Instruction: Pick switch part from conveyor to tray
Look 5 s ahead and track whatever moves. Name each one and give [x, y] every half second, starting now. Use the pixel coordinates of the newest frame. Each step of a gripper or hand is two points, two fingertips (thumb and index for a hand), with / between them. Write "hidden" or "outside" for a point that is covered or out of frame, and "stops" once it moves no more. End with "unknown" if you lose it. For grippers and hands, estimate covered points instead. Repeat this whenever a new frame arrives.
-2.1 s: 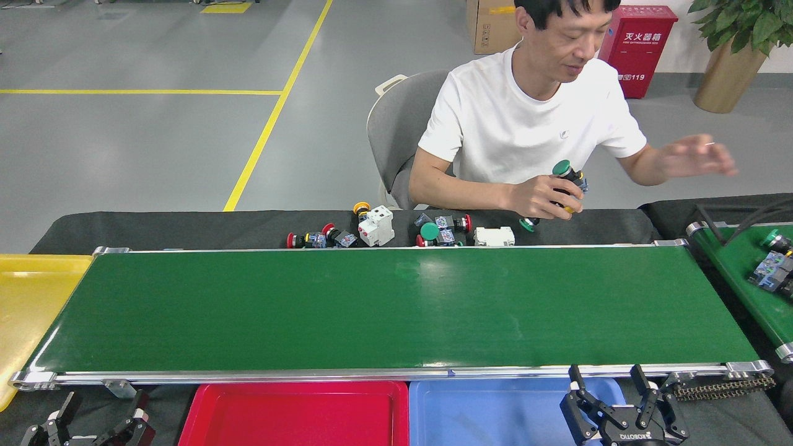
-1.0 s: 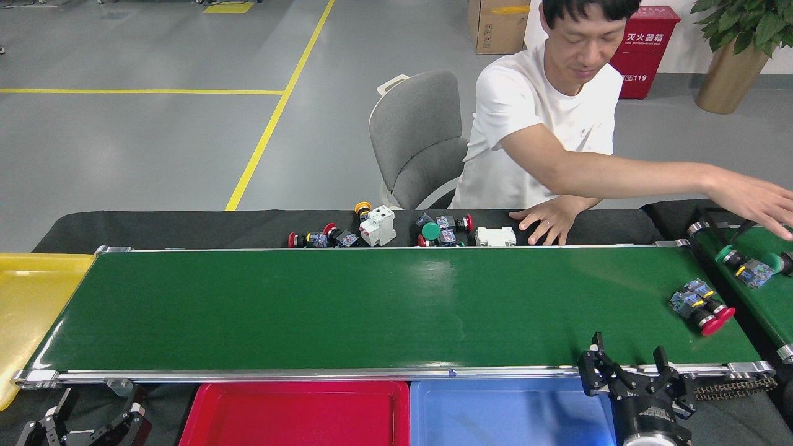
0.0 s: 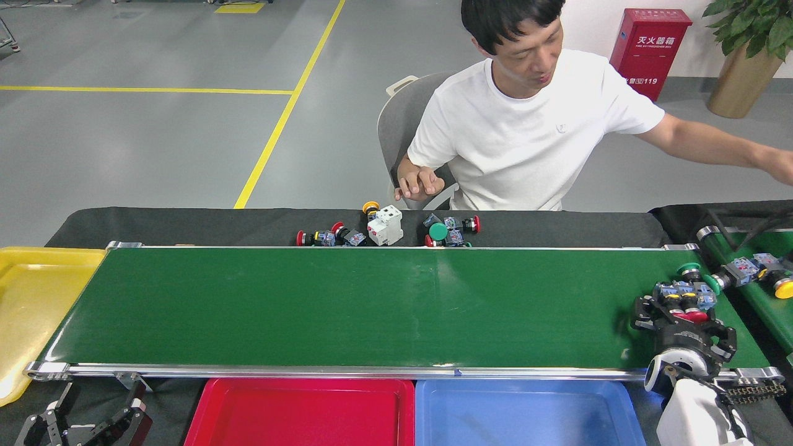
red push-button switch: [673, 305] [631, 274] [405, 369] [368, 414] [360, 417] [359, 417] [360, 416] stops
red push-button switch: [689, 302] [647, 273] [421, 351] [387, 400] hidden hidden hidden hidden hidden hidden hidden
green push-button switch: [698, 286] [673, 284] [647, 286] [623, 285] [598, 286] [571, 285] [549, 286] [534, 286] [521, 282] [471, 300] [373, 375]
green push-button switch: [731, 275] [701, 286] [678, 289] [654, 289] [629, 289] [603, 289] [581, 290] [564, 288] [548, 276] [523, 274] [495, 273]
green push-button switch: hidden [768, 256] [718, 269] [687, 271] [663, 271] [636, 272] [615, 272] [598, 273] [584, 272] [561, 269] [533, 269]
yellow push-button switch: [773, 275] [746, 276] [716, 290] [692, 291] [667, 294] [641, 294] [620, 295] [602, 297] [583, 297] [556, 296] [528, 295]
white circuit breaker: hidden hidden [787, 270] [765, 273] [726, 279] [681, 284] [660, 286] [643, 289] [623, 291] [596, 290] [567, 289]
red push-button switch: [460, 225] [460, 225] [456, 225] [458, 230] [467, 234] [502, 227] [565, 206] [586, 214] [517, 195] [546, 217] [659, 276]
red push-button switch: [445, 239] [445, 239] [442, 239] [441, 240] [441, 240] [439, 240] [435, 240] [444, 237] [459, 229] [469, 234] [486, 222]
green push-button switch: [435, 228] [435, 228] [432, 228] [428, 227] [429, 227] [470, 225] [549, 224] [512, 216] [499, 211] [539, 224] [632, 270]
red push-button switch: hidden hidden hidden hidden hidden hidden [567, 213] [580, 218] hidden hidden [668, 260]
green push-button switch: hidden hidden hidden hidden hidden hidden [436, 239] [455, 233] [470, 225] [480, 228] [492, 216]
human hand on the left: [441, 183]/[430, 193] [425, 189]/[403, 198] [398, 208]/[362, 206] [411, 216]/[373, 224] [425, 220]/[397, 228] [450, 225]/[426, 236] [452, 237]/[431, 244] [473, 228]/[455, 240] [485, 223]/[472, 232] [496, 226]/[484, 242] [503, 219]/[505, 228]
human hand on the right: outside [694, 181]/[719, 190] [429, 220]/[437, 242] [436, 222]/[435, 239] [455, 225]/[453, 239] [495, 215]/[493, 233] [558, 200]/[557, 218] [562, 206]/[568, 225] [513, 186]/[509, 204] [544, 206]/[541, 227] [651, 254]/[667, 292]
robot's left gripper: [80, 387]/[140, 385] [80, 390]/[140, 387] [80, 393]/[140, 390] [79, 391]/[140, 389] [78, 390]/[139, 388] [78, 392]/[140, 390] [81, 389]/[142, 388] [96, 376]/[155, 377] [97, 375]/[156, 375] [97, 375]/[157, 375] [108, 375]/[166, 378]
robot's right gripper: [692, 301]/[678, 297] [644, 272]/[634, 270] [411, 357]/[401, 366] [402, 377]/[365, 411] [557, 284]/[512, 290] [646, 358]/[592, 356] [621, 326]/[568, 321] [553, 294]/[506, 288] [527, 280]/[524, 280] [484, 277]/[480, 277] [367, 404]/[324, 445]

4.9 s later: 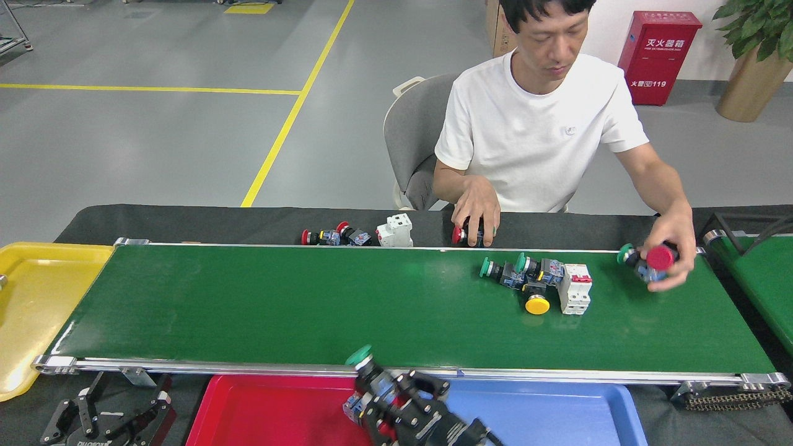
green push-button switch: [502, 273] [478, 274] [455, 273] [433, 271] [410, 271] [386, 270] [360, 270] [330, 271] [301, 271] [273, 273] [253, 276]
green push-button switch: [540, 269] [515, 269] [492, 269] [468, 268] [445, 268] [421, 266] [393, 265] [364, 265] [332, 266] [303, 267] [280, 257]
yellow push-button switch: [535, 295] [510, 295] [486, 295] [462, 294] [438, 294] [413, 292] [386, 291] [356, 292] [326, 293] [297, 295] [278, 307]
white circuit breaker: [575, 289] [549, 289] [524, 287] [500, 287] [477, 287] [452, 286] [423, 285] [393, 285] [363, 285] [333, 285] [310, 272]
white circuit breaker: [394, 230] [394, 230] [394, 230] [394, 230] [398, 230] [421, 221] [676, 280] [684, 292] [654, 290] [623, 287] [589, 285]
red push-button switch: [657, 263] [666, 309] [641, 310] [617, 308] [594, 308] [574, 299] [548, 284] [429, 367] [371, 401] [363, 405] [360, 406]
red push-button switch: [471, 233] [525, 194] [716, 260] [738, 317] [718, 318] [693, 318] [663, 317] [632, 312] [598, 310] [568, 307] [533, 305]
yellow push-button switch: hidden [511, 188] [680, 244] [691, 297] [669, 296] [644, 296] [617, 295] [586, 292] [555, 289] [525, 287] [492, 287]
red push-button switch: [321, 237] [321, 237] [321, 237] [321, 237] [326, 236] [363, 232] [400, 232] [475, 232] [566, 206] [684, 233] [647, 278]
red push-button switch: [354, 233] [354, 233] [354, 233] [355, 233] [358, 233] [382, 228] [415, 223] [483, 230] [570, 204] [689, 226] [648, 259]
green push-button switch: [637, 261] [620, 290] [596, 290] [573, 290] [550, 290] [523, 286] [494, 283] [465, 281] [435, 281] [406, 281] [375, 281]
red push-button switch: [665, 255] [674, 271] [640, 276] [618, 275] [596, 276] [572, 275] [545, 273] [515, 271] [485, 270] [457, 270] [426, 269]
green push-button switch: [477, 228] [528, 186] [705, 247] [706, 278] [681, 278] [657, 277] [630, 276] [599, 273] [568, 271] [538, 270] [508, 269]
green push-button switch: hidden hidden hidden hidden hidden [352, 234] [390, 234] [484, 235] [568, 211] [692, 250] [662, 303]
human hand on the left: [497, 228]/[488, 244] [519, 197]/[546, 189] [692, 253]/[754, 246] [643, 262]/[681, 263] [361, 212]/[331, 227] [388, 225]/[359, 243] [438, 215]/[411, 242] [501, 228]/[483, 239] [570, 191]/[579, 209] [676, 206]/[699, 239] [595, 191]/[609, 209]
human hand on the right: [643, 251]/[653, 284] [669, 260]/[702, 313] [614, 218]/[617, 236] [606, 221]/[607, 236] [530, 194]/[522, 212] [435, 207]/[424, 233] [681, 257]/[705, 287] [567, 210]/[579, 227] [569, 183]/[587, 206] [673, 202]/[711, 234] [616, 193]/[643, 216]
robot's left gripper: [108, 375]/[166, 378] [110, 374]/[168, 378] [107, 373]/[166, 376] [105, 366]/[164, 369] [94, 362]/[154, 365] [97, 361]/[157, 365] [110, 352]/[169, 357] [167, 307]/[218, 322] [285, 307]/[327, 328] [275, 288]/[317, 300] [288, 283]/[289, 283]
robot's right gripper: [387, 365]/[357, 389] [392, 375]/[346, 408] [597, 310]/[546, 311] [639, 379]/[584, 377] [618, 332]/[566, 326] [599, 299]/[551, 291] [553, 280]/[542, 279] [423, 352]/[405, 365] [364, 393]/[319, 433] [496, 309]/[449, 323] [612, 354]/[558, 355]

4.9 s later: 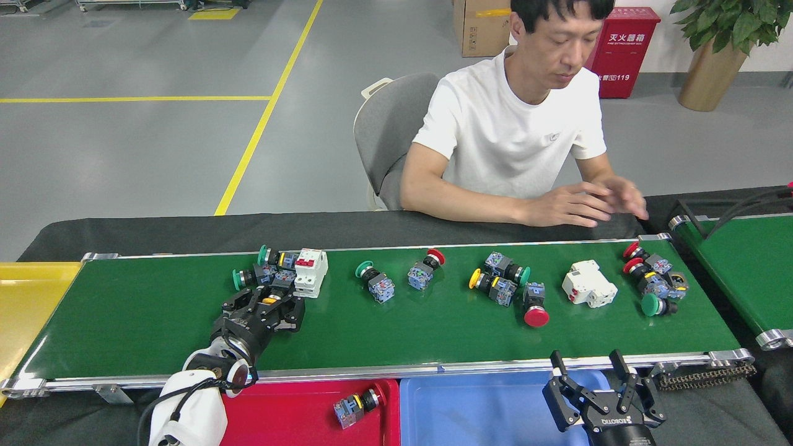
green push-button switch: [253, 278] [253, 269] [243, 264] [219, 264] [178, 270] [133, 280] [112, 281] [89, 281] [54, 287] [34, 285] [31, 278]
green push-button switch: [280, 258] [278, 251] [268, 246] [245, 246] [204, 252] [161, 260] [140, 260] [118, 262] [85, 267] [77, 261] [65, 259]
yellow push-button switch: [273, 296] [314, 380] [343, 440] [344, 443] [334, 444] [320, 445] [324, 445] [326, 445] hidden [332, 445] [335, 443]
white circuit breaker: [310, 273] [311, 269] [301, 267] [277, 267] [236, 270] [193, 276] [209, 254] [393, 336] [483, 426] [498, 436] [502, 435]
white circuit breaker: [590, 284] [587, 292] [575, 297] [548, 295] [507, 291] [464, 287] [442, 289] [418, 290] [388, 291] [376, 292] [363, 289]
red push-button switch: [358, 406] [372, 404] [380, 403] [378, 403] [367, 402] [353, 400] [356, 398] [358, 398] [354, 400] [364, 399] [370, 394]
red push-button switch: [534, 305] [528, 310] [515, 310] [491, 304] [448, 313] [368, 431] [368, 440] [369, 441] [366, 442] [376, 441] [381, 439]
yellow push-button switch: [493, 286] [488, 289] [475, 289] [452, 284] [414, 284] [372, 284] [351, 285] [327, 287] [296, 290] [284, 287] [273, 283]
red push-button switch: [647, 276] [647, 288] [637, 294] [610, 293] [568, 288] [524, 282] [503, 284] [479, 285] [450, 286] [438, 289] [427, 286]
red push-button switch: [648, 258] [650, 269] [641, 274] [615, 273] [572, 268] [530, 261] [509, 263] [488, 264] [459, 265] [448, 268] [439, 266]
green push-button switch: [375, 281] [371, 280] [358, 278] [333, 278] [293, 280] [252, 286] [230, 287] [206, 288] [173, 293] [163, 288] [157, 279]
red push-button switch: [426, 269] [422, 270] [410, 270] [385, 269] [346, 270] [304, 274] [284, 275] [260, 275] [229, 280] [219, 276] [212, 270]
green push-button switch: [508, 269] [504, 273] [493, 273] [470, 269] [433, 266] [392, 266] [372, 266] [349, 268] [319, 270] [308, 269] [299, 266]
green push-button switch: [662, 301] [661, 314] [650, 321] [630, 301] [614, 211] [545, 202] [537, 206] [535, 204] [522, 203] [532, 205] [545, 208]
human hand on the left: [597, 190]/[612, 208] [576, 197]/[587, 215] [563, 200]/[572, 216] [565, 207]/[577, 218] [584, 262]/[611, 275] [530, 203]/[539, 215] [518, 203]/[530, 198] [516, 202]/[528, 198] [506, 200]/[517, 200] [519, 201]/[529, 203] [530, 204]/[540, 204]
human hand on the right: [616, 193]/[643, 216] outside outside [635, 255]/[662, 284] [612, 200]/[606, 221] [552, 196]/[545, 221] [545, 198]/[536, 220] [545, 198]/[532, 219] [533, 194]/[517, 213] [538, 193]/[527, 217] [555, 202]/[538, 215]
robot's left gripper: [288, 283]/[290, 283] [286, 309]/[312, 324] [224, 345]/[269, 371] [141, 330]/[196, 337] [211, 278]/[253, 288] [209, 276]/[213, 276] [203, 240]/[206, 240] [407, 339]/[415, 348] [399, 354]/[441, 397] [73, 365]/[133, 362] [159, 293]/[206, 301]
robot's right gripper: [607, 350]/[554, 352] [614, 353]/[559, 347] [540, 305]/[491, 301] [495, 293]/[489, 294] [449, 297]/[442, 299] [365, 381]/[318, 420] [434, 316]/[384, 333] [597, 330]/[543, 330] [609, 363]/[553, 365] [591, 348]/[537, 350] [457, 300]/[412, 310]

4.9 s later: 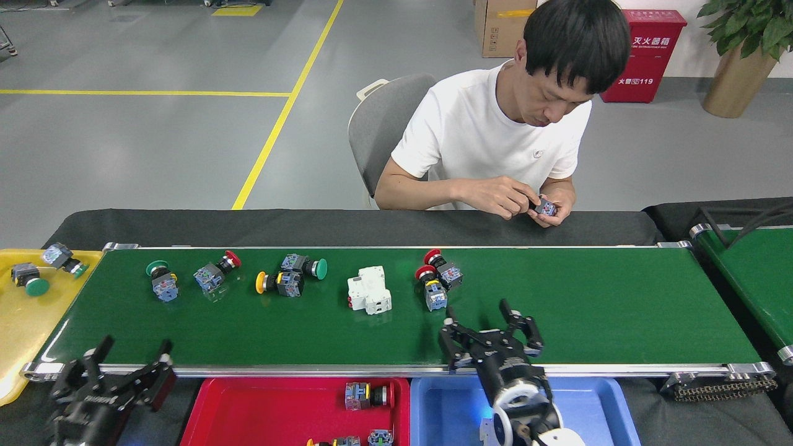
green push-button switch: [30, 279] [34, 277] [31, 279] [13, 290] [11, 291] [10, 291] [3, 296] hidden hidden hidden hidden
green push-button switch: [64, 259] [67, 260] [61, 263] [43, 273] [40, 274] [41, 273] [30, 278] [11, 288] hidden hidden hidden
white circuit breaker: [502, 436] [504, 434] [504, 433] hidden hidden [499, 435] [496, 435] [485, 433] stops
white circuit breaker: [369, 290] [347, 288] [321, 287] [286, 290] [262, 291] [237, 292] [206, 296] [163, 305] [124, 314] [126, 296] [318, 360]
red push-button switch: [369, 395] [372, 392] [371, 391] [365, 393] [366, 393] [366, 396] [361, 397] [350, 400] [338, 402] stops
red push-button switch: [380, 440] [383, 438] [383, 437] [376, 438] [376, 439] [376, 439] [372, 441] [362, 443] stops
yellow push-button switch: [279, 284] [260, 279] [237, 278] [217, 275] [215, 294] hidden hidden hidden hidden hidden hidden
red push-button switch: [431, 287] [418, 283] [410, 281] [381, 339] [322, 419] [310, 417] [305, 420] [295, 424] [285, 427] stops
red push-button switch: [444, 268] [428, 262] [406, 258] [370, 261] [348, 261] [326, 263] [296, 265] [256, 270] [217, 278] [192, 280] [173, 280]
green push-button switch: [161, 280] [146, 276] [123, 275] [84, 283] [53, 294] [28, 307] [14, 313] hidden hidden hidden hidden
red push-button switch: [217, 271] [200, 268] [176, 268] [139, 274] [116, 274] [93, 274] [61, 283] [28, 299] [8, 312] [5, 316] [10, 312]
green push-button switch: [304, 266] [286, 264] [263, 263] [233, 264] [214, 265] [185, 267] [155, 270] [111, 281] [68, 293] [42, 295] [16, 296]
green push-button switch: [543, 208] [549, 206] [548, 200] [529, 189] [523, 183] [522, 183] [514, 188] [497, 191] [483, 192] stops
human hand on the left: [529, 204]/[539, 203] [531, 203]/[543, 205] [528, 198]/[538, 202] [513, 185]/[520, 190] [511, 177]/[518, 187] [511, 176]/[518, 187] [504, 182]/[510, 197] [488, 185]/[493, 202] [469, 191]/[475, 204] stops
human hand on the right: [553, 202]/[537, 216] [560, 202]/[542, 215] [559, 198]/[542, 210] [542, 187]/[529, 198] [537, 182]/[525, 192] [537, 181]/[526, 190] [529, 184]/[518, 195] [511, 184]/[502, 197] [494, 183]/[487, 198] [487, 183]/[480, 199] [487, 181]/[481, 199]
robot's left gripper: [134, 321]/[186, 328] [215, 276]/[255, 286] [212, 281]/[254, 287] [216, 274]/[236, 275] [222, 275]/[231, 277] [224, 380]/[263, 411] [79, 395]/[138, 401] [106, 331]/[158, 333] [102, 324]/[152, 318] [118, 290]/[119, 290] [334, 335]/[347, 346]
robot's right gripper: [478, 297]/[431, 305] [436, 281]/[421, 284] [400, 276]/[399, 276] [403, 343]/[387, 362] [396, 347]/[364, 384] [570, 312]/[526, 321] [610, 347]/[559, 351] [609, 348]/[558, 345] [614, 346]/[559, 345] [604, 343]/[550, 346] [604, 344]/[550, 347]

